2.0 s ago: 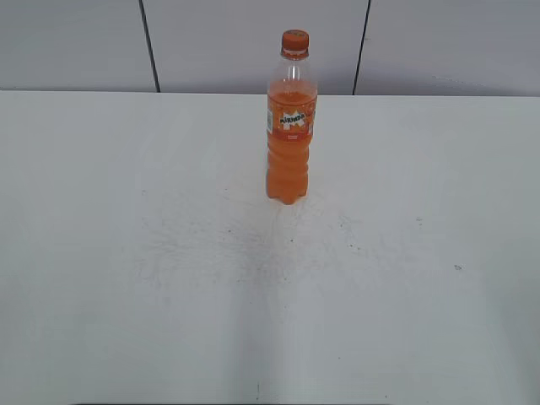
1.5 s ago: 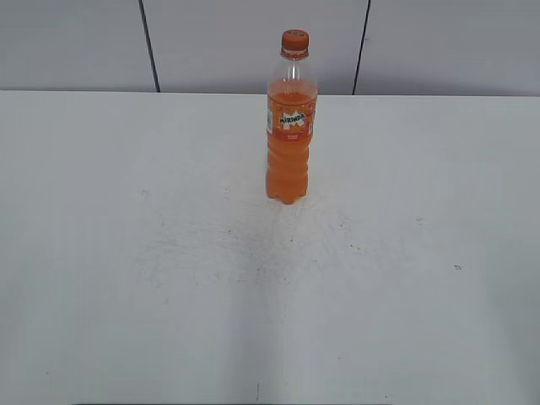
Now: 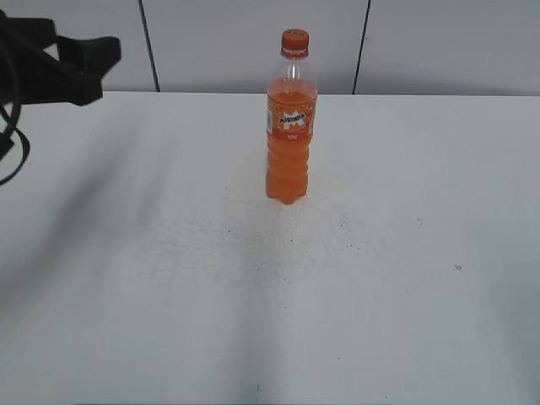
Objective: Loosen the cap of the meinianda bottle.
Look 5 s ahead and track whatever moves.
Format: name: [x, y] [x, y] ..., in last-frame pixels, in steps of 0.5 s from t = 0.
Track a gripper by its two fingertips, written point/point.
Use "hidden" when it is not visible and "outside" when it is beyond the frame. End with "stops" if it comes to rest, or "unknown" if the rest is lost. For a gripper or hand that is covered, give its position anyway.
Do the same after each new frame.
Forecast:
orange Mirinda soda bottle: [290, 128] [290, 128] [290, 128] [289, 129] [284, 133] [279, 137] [277, 144] [289, 166] [285, 182] stops
orange bottle cap: [295, 40] [295, 40] [295, 40] [295, 40] [293, 43] [290, 46] [291, 53] [303, 76] [301, 98] stops
robot's left gripper: [59, 28]/[103, 38] [152, 84]/[171, 107] [230, 95]/[243, 119] [297, 100]/[308, 124] [311, 108]/[320, 125] [312, 110]/[319, 125] [295, 115]/[304, 134] [308, 142]/[320, 166] [304, 159]/[316, 183] [301, 158]/[314, 181] [296, 155]/[309, 178]

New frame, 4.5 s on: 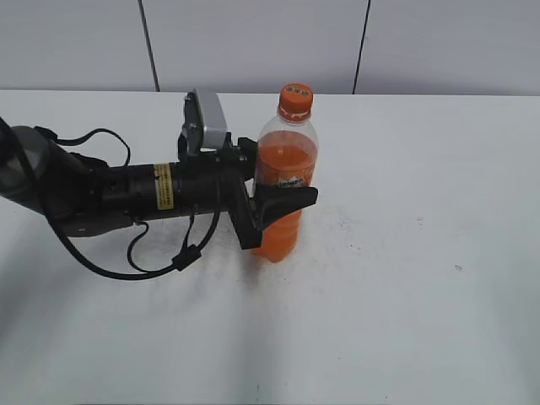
robot's left gripper: [301, 158]/[313, 181] [296, 155]/[309, 177] [294, 151]/[308, 171] [307, 156]/[322, 176] stops
robot's right gripper: outside outside outside outside outside outside [505, 46]/outside [342, 35]/[395, 48] [291, 76]/[343, 84] [275, 81]/[326, 86] [282, 87]/[329, 91]

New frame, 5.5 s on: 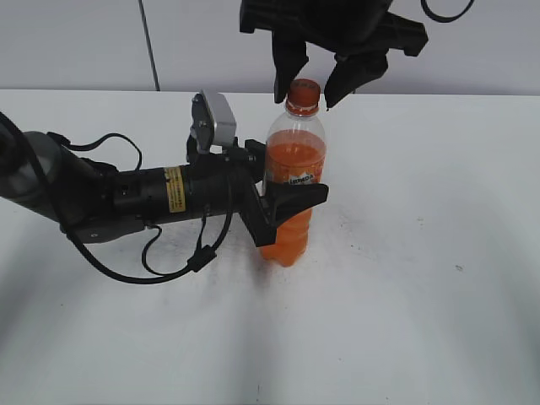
orange Mirinda soda bottle: [292, 182] [292, 182] [293, 185] [294, 188] [295, 190] [296, 194] [296, 203] [296, 208] stops
orange bottle cap: [304, 94] [304, 94] [295, 99] [294, 102] [295, 104] [295, 108] [295, 116] [294, 120] [293, 120] [292, 121] [288, 123]
robot's left gripper: [309, 159]/[324, 179] [309, 159]/[324, 179] [311, 160]/[325, 182] [313, 163]/[326, 185] [315, 168]/[327, 191] [319, 170]/[330, 195] [322, 189]/[330, 216] [323, 190]/[330, 218] stops
robot's right gripper: [285, 96]/[326, 99] [293, 100]/[319, 99] [291, 114]/[297, 95] [296, 117]/[295, 96] [301, 119]/[294, 97] [305, 116]/[293, 94] [306, 129]/[290, 107] [303, 131]/[289, 109] [304, 131]/[286, 110] [304, 131]/[283, 110] [297, 132]/[279, 110]

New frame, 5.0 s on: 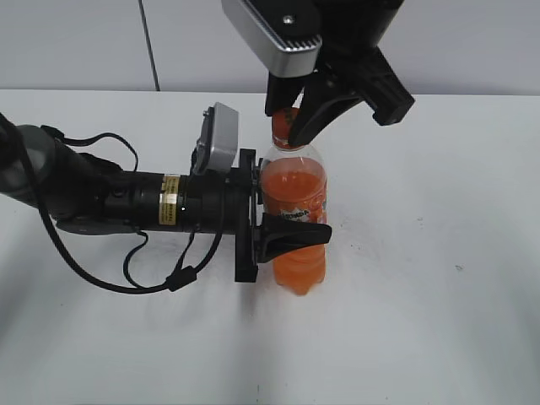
orange bottle cap: [288, 123] [290, 124] [294, 122] [290, 111] [286, 95] [304, 71] [391, 58] [535, 155] [518, 211] [506, 241] [502, 246]
robot's right gripper: [299, 131]/[280, 110] [306, 129]/[290, 107] [303, 129]/[291, 107] [300, 125]/[287, 99] [298, 116]/[287, 90] [303, 91]/[300, 64] [379, 58]/[393, 47] [522, 155]/outside [504, 225]/[527, 223] [495, 249]/[517, 247] [485, 252]/[522, 250]

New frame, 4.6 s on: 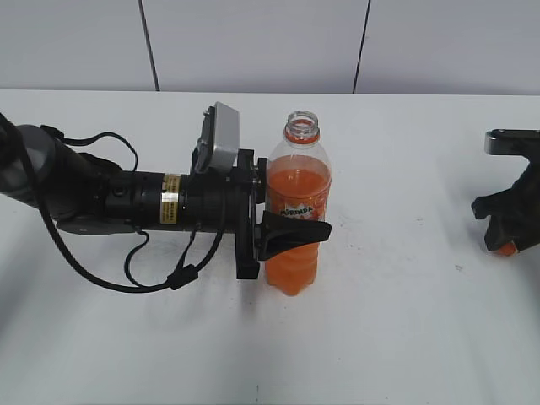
robot's left gripper: [319, 190]/[326, 218] [319, 190]/[326, 218] [317, 193]/[326, 228] [314, 138]/[326, 176] [309, 35]/[325, 81] outside [8, 124]/[60, 133] outside outside outside outside
robot's right gripper: [494, 249]/[518, 247] [482, 250]/[520, 250] [497, 204]/[538, 204] [522, 153]/outside outside outside outside outside outside outside outside

